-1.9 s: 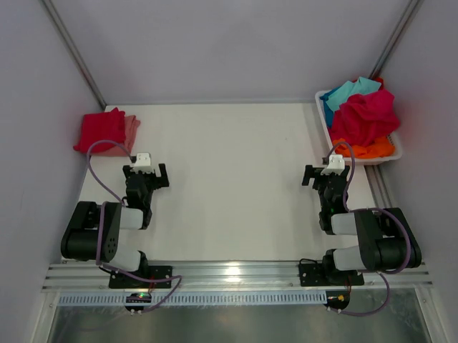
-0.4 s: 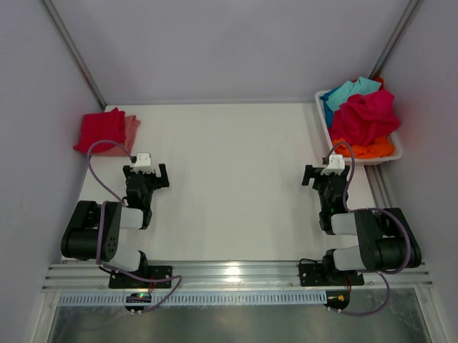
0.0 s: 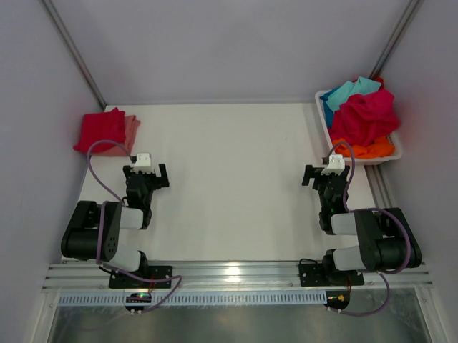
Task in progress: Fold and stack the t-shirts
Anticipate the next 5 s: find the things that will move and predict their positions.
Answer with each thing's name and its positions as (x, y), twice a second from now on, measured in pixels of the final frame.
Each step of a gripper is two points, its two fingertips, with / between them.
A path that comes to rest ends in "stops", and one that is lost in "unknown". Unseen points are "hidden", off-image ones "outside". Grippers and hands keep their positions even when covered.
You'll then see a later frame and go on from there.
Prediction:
robot's left gripper: (140, 170)/(163, 169) (140, 170)/(163, 169) (140, 170)/(163, 169) (140, 170)/(163, 169) (140, 170)/(163, 169) (140, 170)/(163, 169) (140, 170)/(163, 169) (141, 168)/(165, 168) (142, 128)/(167, 131) (172, 114)/(190, 123) (207, 136)/(206, 139)
robot's right gripper: (308, 167)/(332, 167) (308, 167)/(332, 167) (308, 167)/(332, 167) (308, 167)/(332, 167) (305, 166)/(330, 166) (308, 139)/(334, 136) (293, 131)/(315, 125) (287, 144)/(308, 137) (287, 142)/(307, 134) (278, 119)/(294, 109) (259, 139)/(252, 129)

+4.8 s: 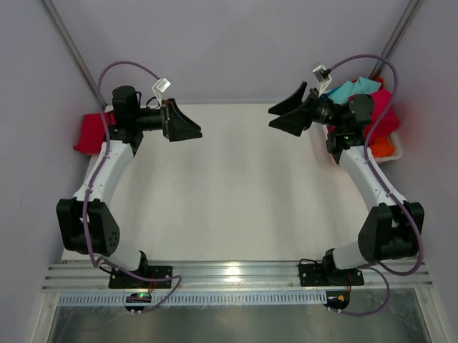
robot's left gripper: (201, 129)/(202, 134) (214, 139)/(211, 140) (233, 143)/(228, 146) (234, 136)/(228, 136) (237, 125)/(231, 117) (234, 116)/(227, 111) (233, 118)/(227, 113) (227, 99)/(221, 98) (222, 111)/(218, 107) (202, 112)/(199, 109) (185, 110)/(186, 107)
robot's right gripper: (269, 123)/(268, 112) (253, 156)/(242, 144) (241, 167)/(229, 156) (232, 154)/(225, 155) (232, 136)/(222, 134) (242, 128)/(229, 122) (259, 149)/(241, 133) (264, 156)/(245, 134) (251, 150)/(235, 135) (245, 147)/(232, 137) (253, 159)/(238, 144)

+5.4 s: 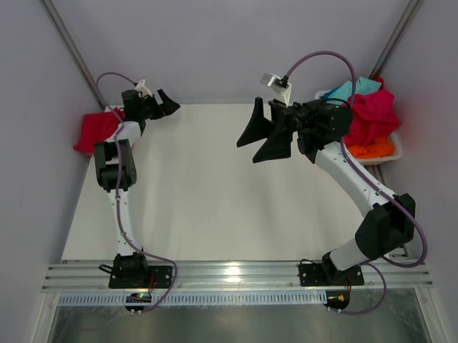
robot's left gripper: (165, 110)/(179, 106) (133, 110)/(156, 108) (139, 99)/(164, 99) (132, 100)/(159, 101) (130, 116)/(157, 117) (135, 128)/(160, 134) (160, 141)/(162, 142) (166, 138)/(167, 138) (183, 143)/(183, 144) (184, 132)/(203, 143) (192, 131)/(211, 142)
robot's right gripper: (252, 159)/(238, 145) (267, 139)/(258, 126) (293, 84)/(289, 66) (337, 35)/(346, 22) (373, 47)/(405, 52) (337, 135)/(362, 128) (355, 105)/(363, 101) (351, 118)/(351, 118) (352, 132)/(356, 131) (346, 112)/(371, 108) (341, 108)/(365, 104)

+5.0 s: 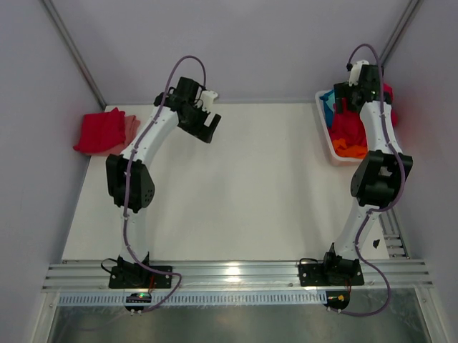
crimson t-shirt: (362, 118) (356, 123) (307, 122) (237, 170) (244, 182) (252, 183) (253, 184) (253, 184) (252, 181) (237, 165) (203, 135)
robot's left gripper: (192, 131)/(211, 142) (198, 133)/(216, 145) (202, 138)/(221, 151) (192, 128)/(212, 141) (216, 136)/(229, 147) (225, 158)/(234, 166) (234, 158)/(244, 163) (241, 166)/(251, 171) (244, 170)/(245, 170) (218, 135)/(219, 135) (174, 76)/(174, 77)
robot's right gripper: (341, 108)/(365, 104) (339, 116)/(339, 116) (281, 90)/(281, 90) (268, 145)/(268, 145) (276, 153)/(276, 153) (288, 155)/(288, 155) (287, 152)/(287, 152) (286, 149)/(286, 149) (287, 148)/(287, 148) (291, 144)/(291, 144) (306, 85)/(306, 85)

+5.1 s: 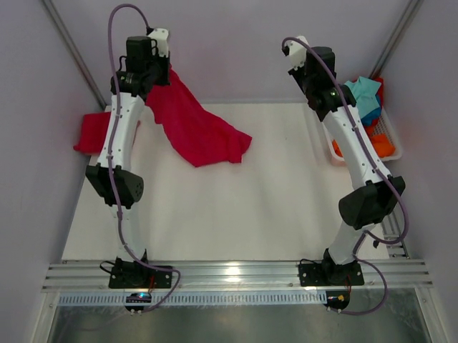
crimson t-shirt: (195, 129) (195, 132) (205, 141) (210, 145) (214, 150) (218, 155) stops
robot's left gripper: (168, 75)/(168, 75) (169, 79)/(169, 79) (212, 114)/(212, 114) (240, 151)/(245, 163) (220, 125)/(234, 141) (158, 119)/(180, 120) (174, 131)/(193, 132) (175, 139)/(192, 140) (176, 140)/(194, 141) (177, 145)/(194, 145) (177, 147)/(194, 147)
robot's right gripper: (310, 76)/(310, 76) (279, 103)/(297, 89) (271, 116)/(287, 103) (283, 109)/(301, 97) (263, 121)/(278, 108) (247, 141)/(257, 128) (229, 150)/(238, 136) (229, 155)/(238, 141) (222, 157)/(229, 145) (219, 163)/(225, 151) (208, 170)/(213, 158)

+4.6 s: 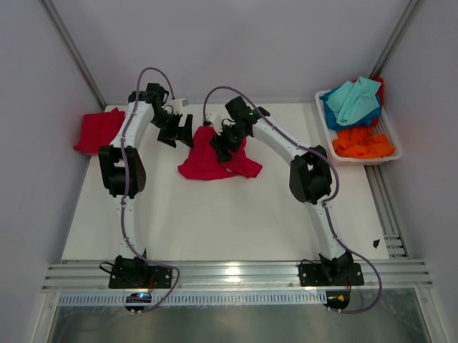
crimson t-shirt: (218, 155) (218, 156) (218, 156) (222, 153) (235, 142) (244, 143) (248, 144) (247, 145) (237, 144) (219, 140) (208, 141)
robot's left gripper: (177, 147)/(194, 147) (177, 147)/(194, 147) (178, 147)/(194, 147) (178, 147)/(194, 147) (178, 149)/(193, 151) (177, 151)/(191, 154) (206, 151)/(218, 160) (213, 154)/(224, 163) (215, 162)/(215, 162) (184, 117)/(184, 117) (189, 113)/(189, 113)
robot's right gripper: (218, 163)/(223, 151) (209, 172)/(214, 159) (212, 161)/(215, 152) (220, 150)/(220, 150) (268, 90)/(268, 90) (288, 98)/(288, 98) (286, 99)/(286, 99) (285, 101)/(285, 101) (284, 104)/(284, 104) (287, 102)/(287, 102) (285, 105)/(285, 105)

